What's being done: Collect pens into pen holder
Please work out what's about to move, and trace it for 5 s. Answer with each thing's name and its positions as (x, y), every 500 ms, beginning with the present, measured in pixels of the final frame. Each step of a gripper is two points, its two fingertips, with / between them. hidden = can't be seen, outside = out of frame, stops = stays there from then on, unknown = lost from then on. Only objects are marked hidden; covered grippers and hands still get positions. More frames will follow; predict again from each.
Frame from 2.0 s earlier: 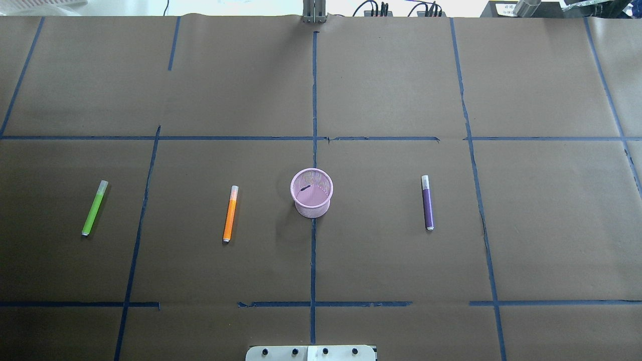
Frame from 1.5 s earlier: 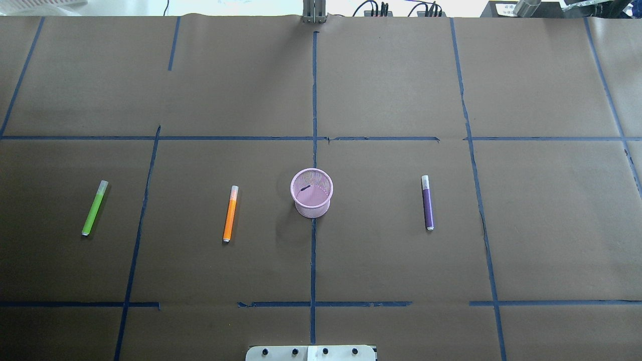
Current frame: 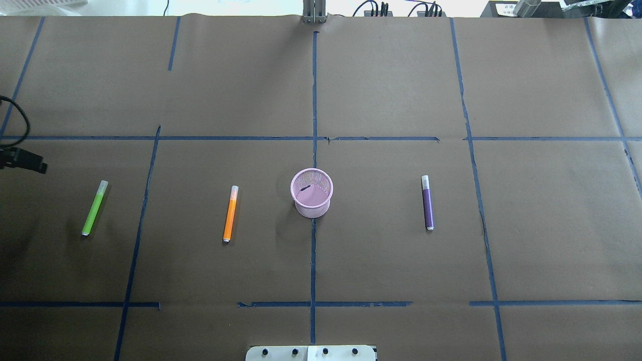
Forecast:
green highlighter pen: (95, 209) (95, 209) (95, 209) (96, 208) (128, 180) (176, 136) (239, 141) (277, 155) (315, 170) (315, 182) (314, 187)
robot's left gripper: (7, 166)/(45, 170) (67, 189)/(102, 192) (88, 197)/(109, 199) (96, 198)/(104, 199) (109, 171)/(115, 172) (179, 125)/(185, 126) (270, 116)/(277, 118) (313, 136)/(320, 137) (315, 157)/(323, 159) (303, 156)/(333, 164) (250, 151)/(291, 162)

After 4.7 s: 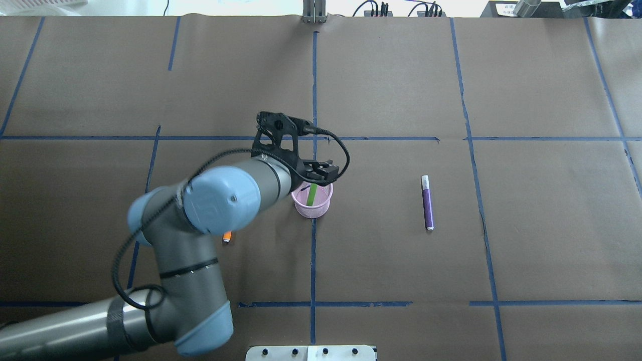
yellow highlighter pen: hidden hidden hidden hidden hidden hidden hidden hidden (591, 85) (495, 81) (422, 112)
robot's left gripper: (288, 154)/(327, 164) (219, 151)/(260, 163) (176, 149)/(217, 164) (174, 148)/(215, 164) (174, 148)/(216, 164) (174, 148)/(216, 163) (174, 148)/(216, 164) (174, 150)/(216, 166) (175, 155)/(216, 168) stops
robot's right gripper: outside outside outside outside outside outside outside outside (586, 70)/(591, 67) (487, 66)/(493, 66) (412, 99)/(419, 100)

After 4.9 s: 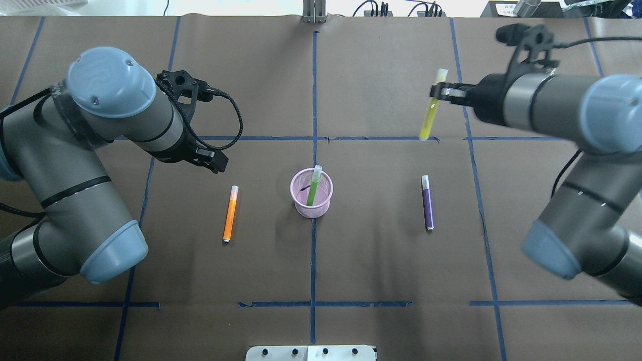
yellow highlighter pen: (433, 104) (392, 131) (350, 158) (333, 170) (328, 175) (324, 178) (320, 181) (317, 184) stops
robot's left gripper: (174, 156)/(216, 168) (172, 160)/(213, 169) (172, 160)/(214, 168) (174, 159)/(216, 167) (175, 159)/(216, 166) (175, 159)/(217, 166) (175, 159)/(217, 167) (182, 163)/(223, 168) (199, 174)/(236, 176) (210, 185)/(241, 187) (219, 190)/(244, 192)
robot's right gripper: (433, 90)/(440, 91) (368, 125)/(376, 126) (341, 150)/(349, 152) (332, 165)/(339, 167) (330, 165)/(337, 166) (325, 167)/(333, 168) (311, 165)/(338, 169) (323, 155)/(364, 159) (366, 134)/(408, 133) (404, 120)/(445, 116) (409, 120)/(450, 116)

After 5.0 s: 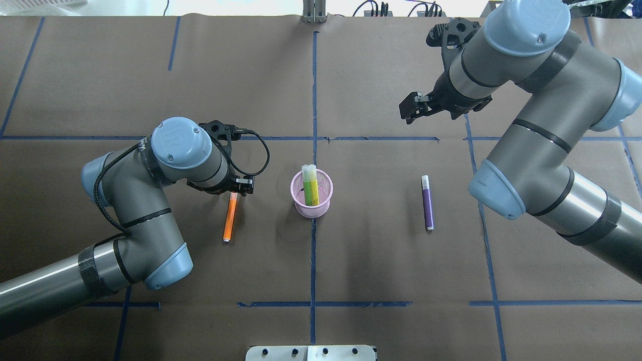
orange highlighter pen: (231, 215) (231, 215) (233, 212) (238, 205) (255, 176) (285, 157) (311, 158) (318, 162) (318, 170) (323, 187) (323, 188)
robot's left gripper: (220, 191)/(244, 192) (225, 195)/(244, 196) (231, 199)/(240, 199) (234, 196)/(241, 196) (252, 156)/(259, 157) (286, 132)/(293, 134) (316, 140)/(323, 142) (321, 141)/(328, 144) (319, 143)/(329, 149) (307, 137)/(342, 158) (277, 134)/(312, 154)
robot's right gripper: (409, 120)/(450, 116) (409, 120)/(450, 116) (409, 120)/(450, 116) (409, 121)/(450, 116) (412, 122)/(453, 118) (412, 122)/(453, 118) (412, 121)/(453, 117) (413, 121)/(453, 117) (413, 121)/(454, 117) (414, 122)/(455, 117) (420, 132)/(459, 127)

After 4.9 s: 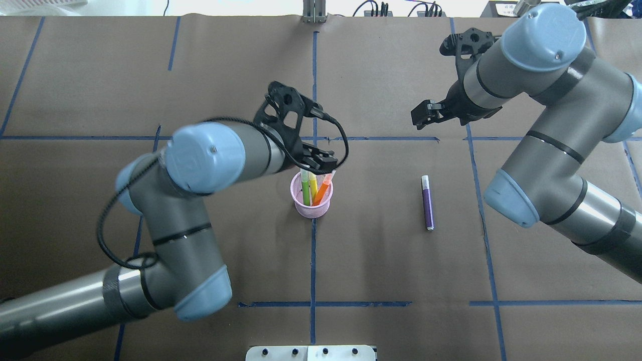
purple highlighter pen: (427, 203) (427, 203) (427, 203) (427, 203) (427, 201) (426, 198) (411, 165) (379, 134) (354, 138) (337, 156) (324, 169)
robot's left gripper: (293, 134)/(328, 156) (217, 142)/(254, 159) (185, 145)/(224, 159) (184, 145)/(223, 159) (184, 145)/(223, 158) (185, 145)/(223, 158) (184, 147)/(223, 160) (182, 153)/(219, 165) stops
robot's right gripper: (418, 126)/(458, 122) (416, 159)/(453, 155) (417, 184)/(448, 182) (416, 191)/(444, 189) (418, 197)/(437, 195) (421, 197)/(428, 197) (410, 166)/(417, 166) (379, 121)/(386, 123) (343, 124)/(350, 126) (328, 148)/(336, 150) (326, 164)/(333, 165)

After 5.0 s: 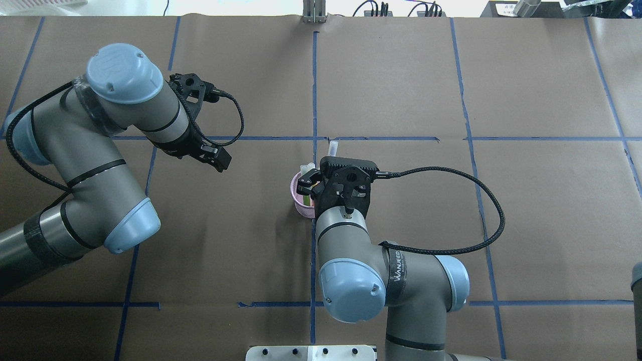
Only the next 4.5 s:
purple highlighter pen: (324, 169) (320, 171) hidden (317, 185) stops
robot's left gripper: (184, 156)/(221, 168) (185, 156)/(221, 168) (185, 155)/(222, 168) (186, 153)/(223, 166) (161, 133)/(198, 147) (54, 90)/(88, 109) outside outside outside outside
robot's right gripper: (326, 164)/(333, 165) (320, 163)/(331, 164) (301, 162)/(338, 167) (317, 147)/(358, 153) (380, 121)/(421, 121) (504, 95)/(541, 86) outside outside outside outside

